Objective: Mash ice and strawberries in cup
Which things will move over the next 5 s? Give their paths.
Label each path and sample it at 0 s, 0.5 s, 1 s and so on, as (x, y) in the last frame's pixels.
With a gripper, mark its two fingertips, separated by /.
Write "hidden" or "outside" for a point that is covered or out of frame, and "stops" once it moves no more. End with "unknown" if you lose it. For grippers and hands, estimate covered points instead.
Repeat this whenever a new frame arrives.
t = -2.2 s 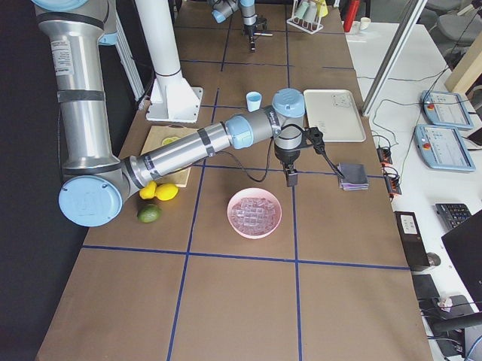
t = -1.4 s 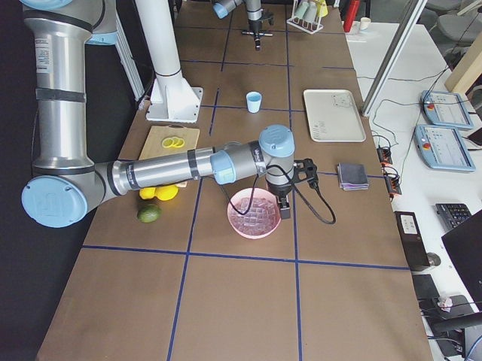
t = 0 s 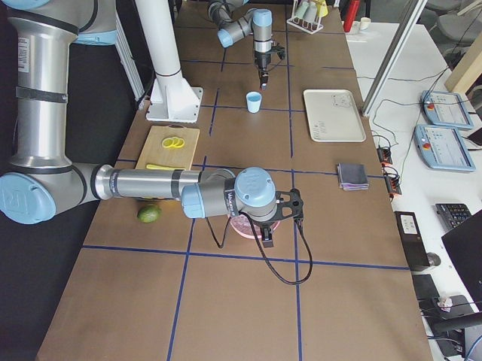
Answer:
robot's left gripper: (262, 87)/(263, 90) (257, 92)/(258, 95) (256, 92)/(257, 95) (256, 91)/(257, 94) (254, 84)/(257, 92) (260, 63)/(261, 71) (272, 36)/(270, 44) (275, 11)/(272, 19) (271, 10)/(268, 17) (270, 12)/(269, 19) (264, 22)/(264, 28)

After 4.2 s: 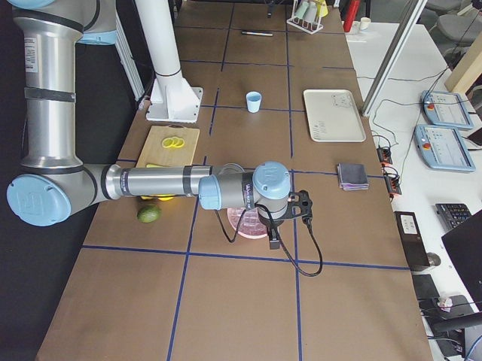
metal muddler with black tip: (257, 33) (257, 33) (257, 33) (257, 33) (257, 33) (257, 33) (257, 33) (259, 32) (262, 31) (276, 24) (290, 18)
robot's left gripper: (270, 11)/(268, 18) (268, 14)/(268, 21) (263, 24)/(262, 30) (261, 28)/(260, 34) (263, 30)/(262, 36) (264, 31)/(263, 37) (264, 31)/(263, 37) (264, 34)/(264, 37) (269, 33)/(268, 34) (284, 26)/(282, 28) (300, 14)/(298, 16)

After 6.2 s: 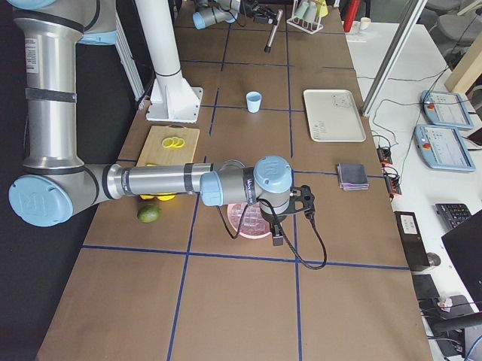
metal muddler with black tip: (273, 31) (269, 50) (266, 63) (263, 73) (260, 82) (256, 85) (256, 85) (256, 85) (257, 75) (269, 61) (277, 49)
robot's left gripper: (281, 21)/(278, 24) (276, 43)/(274, 45) (273, 53)/(270, 54) (269, 63)/(265, 64) (267, 72)/(264, 74) (263, 75)/(260, 77) (263, 76)/(260, 77) (263, 76)/(260, 78) (264, 67)/(261, 68) (276, 47)/(272, 48) (290, 41)/(288, 42)

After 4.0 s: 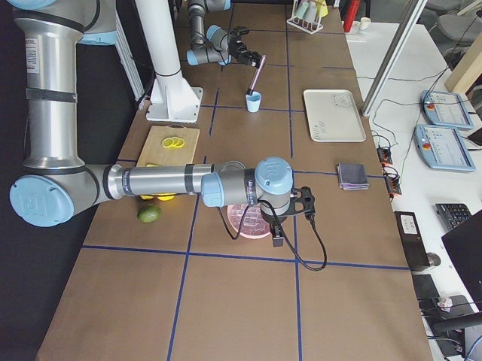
metal muddler with black tip: (257, 74) (269, 61) (276, 49) (272, 41) (267, 33) (263, 27) (262, 28) (261, 28) (260, 29) stops
robot's left gripper: (264, 66)/(261, 67) (276, 47)/(273, 48) (291, 41)/(288, 42) (293, 37)/(292, 37) (280, 28)/(280, 29) (269, 28)/(269, 30) (266, 29)/(265, 31) (266, 30)/(266, 32) (267, 30)/(266, 32) (268, 26)/(267, 33) (270, 23)/(269, 30)

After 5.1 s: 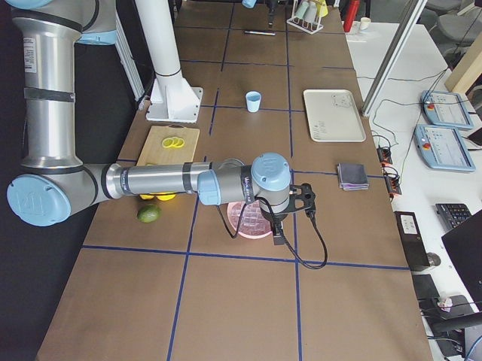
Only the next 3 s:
robot's left gripper: (270, 21)/(269, 28) outside/(277, 3) outside outside stops

